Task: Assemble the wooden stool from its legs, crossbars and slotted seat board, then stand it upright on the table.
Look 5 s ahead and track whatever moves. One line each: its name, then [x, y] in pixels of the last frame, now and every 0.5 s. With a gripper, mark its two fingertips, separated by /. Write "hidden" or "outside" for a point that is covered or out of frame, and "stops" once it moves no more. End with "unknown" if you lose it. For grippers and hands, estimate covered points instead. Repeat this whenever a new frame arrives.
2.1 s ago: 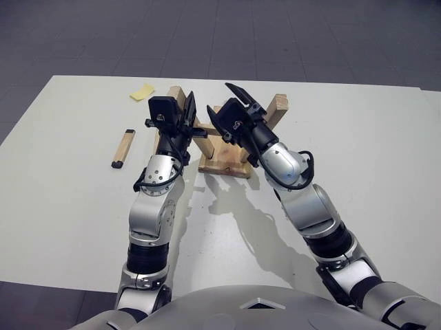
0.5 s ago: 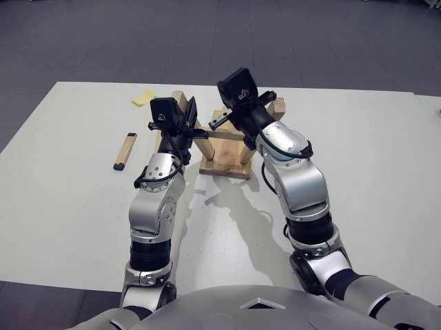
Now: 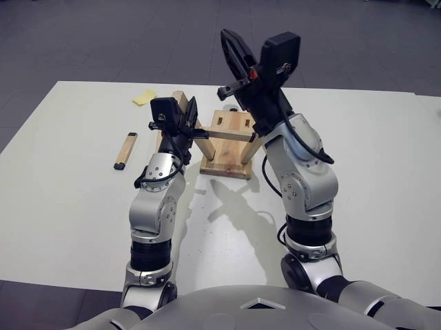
partly assembled wooden stool: [228, 138] [228, 138] [228, 138] [228, 138] [228, 138] [229, 137] [230, 136] [233, 135] [237, 133] [235, 132] [218, 131]
left gripper: [173, 100]/[194, 96] [173, 99]/[194, 95] [174, 100]/[194, 95] [173, 100]/[193, 96] [172, 101]/[193, 97] [173, 100]/[194, 97] [175, 99]/[196, 95] [178, 93]/[204, 90] [182, 84]/[218, 83] [171, 70]/[215, 66] [112, 98]/[159, 80]
right gripper: [222, 31]/[226, 30] [223, 20]/[229, 22] [205, 93]/[209, 92] [205, 114]/[209, 111] [207, 121]/[211, 117] [208, 123]/[211, 119] [229, 69]/[233, 66] [266, 42]/[284, 36] [306, 52]/[348, 40] [335, 64]/[395, 47] [354, 97]/[413, 88]

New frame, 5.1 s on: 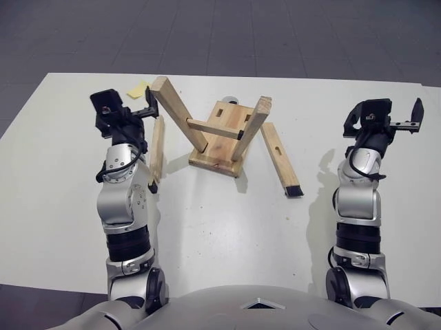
partly assembled wooden stool: [216, 131] [232, 133] [233, 135] [236, 133] [236, 133] [242, 134] [249, 135] [254, 133] [253, 126] [257, 131] [283, 131]
slotted wooden leg with black end: [281, 159] [281, 159] [281, 159] [281, 159] [281, 159] [282, 159] [283, 159] [284, 159] [284, 159] [290, 158] [314, 150]
left gripper: [101, 107]/[148, 87] [121, 97]/[167, 84] [145, 63]/[193, 55] [141, 52]/[185, 32] [167, 21]/[215, 7] [148, 47]/[194, 34] [128, 73]/[174, 62] [125, 88]/[171, 83] [173, 74]/[222, 88] [163, 107]/[209, 110] [142, 74]/[191, 79]
right gripper: [360, 104]/[419, 98] [354, 103]/[409, 98] [351, 104]/[405, 98] [344, 107]/[396, 100] [345, 103]/[396, 96] [346, 110]/[397, 107] [346, 118]/[399, 117] [334, 127]/[386, 125] [288, 133]/[340, 116] [322, 87]/[382, 70] [353, 62]/[413, 47]

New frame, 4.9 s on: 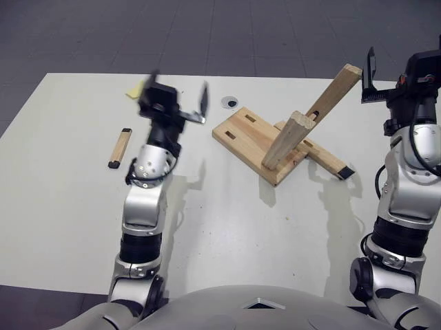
partly assembled wooden stool: [283, 131] [284, 131] [284, 135] [276, 138] [266, 132] [260, 129] [259, 127] [256, 122] [252, 118] stops
left gripper: [156, 70]/[206, 82] [85, 89]/[129, 66] [98, 89]/[142, 67] [115, 87]/[157, 73] [151, 89]/[183, 104] [182, 96]/[199, 129] [181, 98]/[191, 126] [143, 81]/[168, 91] [105, 63]/[146, 55] [98, 64]/[142, 50] [98, 68]/[142, 52]
right gripper: [372, 47]/[440, 36] [278, 124]/[307, 92] [269, 145]/[297, 123] [280, 136]/[298, 115] [337, 51]/[355, 43] [380, 6]/[398, 9] [370, 28]/[389, 31] [310, 62]/[335, 50] [249, 96]/[280, 70] [229, 126]/[253, 96] [218, 156]/[234, 124]

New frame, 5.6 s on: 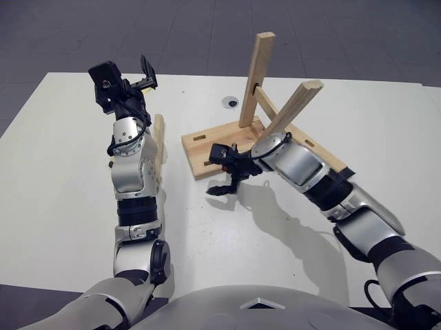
short wooden crossbar with black ends: [121, 148] [121, 148] hidden [121, 148] hidden [121, 148] [122, 147] [122, 142] [120, 129] [154, 105] [213, 74]
left gripper: [99, 74]/[143, 55] [96, 87]/[140, 66] [85, 95]/[129, 72] [94, 91]/[139, 74] [99, 98]/[145, 106] [91, 134]/[134, 139] [102, 142]/[139, 147] [112, 138]/[139, 141] [111, 126]/[130, 125] [146, 103]/[161, 106] [205, 72]/[219, 84]
right gripper: [206, 192]/[212, 158] [246, 144]/[264, 103] [326, 80]/[375, 69] [337, 53]/[391, 46] [362, 104]/[415, 100] [358, 111]/[409, 111] [357, 95]/[411, 100] [360, 80]/[414, 88] [363, 74]/[412, 85] [322, 63]/[361, 72] [250, 46]/[278, 53]

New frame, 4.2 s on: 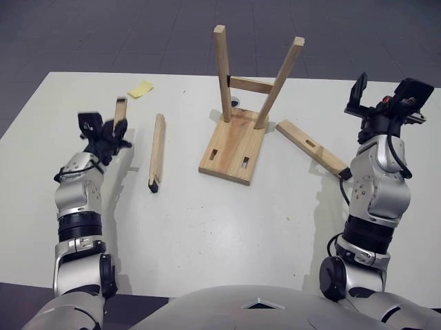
short wooden crossbar with black ends: [118, 124] [178, 93] [237, 61] [237, 65] [236, 69] [242, 63] [341, 77] [327, 119] [337, 114] [348, 110] [339, 122]
left gripper: [110, 121]/[126, 119] [169, 90]/[184, 97] [228, 60]/[242, 75] [230, 61]/[244, 76] [231, 64]/[245, 76] [220, 77]/[250, 93] [179, 76]/[211, 84] [172, 42]/[211, 36] [176, 46]/[214, 42] [180, 49]/[218, 47] [177, 53]/[215, 51]
right gripper: [365, 72]/[411, 84] [293, 56]/[328, 65] [221, 40]/[245, 45] [232, 38]/[250, 37] [240, 38]/[255, 30] [252, 23]/[270, 16] [350, 48]/[368, 41] [327, 101]/[339, 95] [339, 97]/[351, 90] [350, 92]/[362, 86] [340, 104]/[352, 98]

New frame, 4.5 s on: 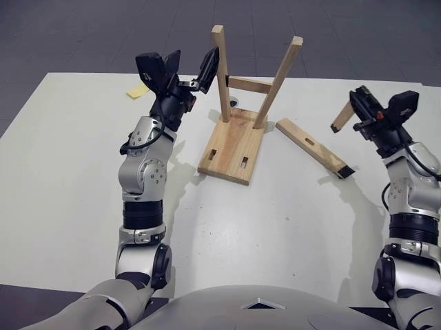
short wooden crossbar with black ends: [348, 110] [339, 122] [330, 134] [323, 125] [319, 118] [318, 123] [316, 127] [315, 127] stops
slotted wooden leg with black end: [314, 148] [310, 150] [307, 151] [305, 152] stops
left gripper: [180, 49]/[218, 47] [177, 53]/[215, 51] [174, 57]/[212, 55] [166, 58]/[203, 53] [163, 59]/[201, 52] [167, 59]/[204, 53] [170, 59]/[208, 54] stops
right gripper: [350, 92]/[362, 86] [340, 104]/[352, 98] [330, 116]/[341, 111] [328, 106]/[339, 101] [327, 99]/[339, 94] [324, 104]/[336, 99] [320, 110]/[331, 106] [313, 120]/[325, 117] [306, 131]/[318, 129] [300, 134]/[315, 134] [299, 110]/[325, 110]

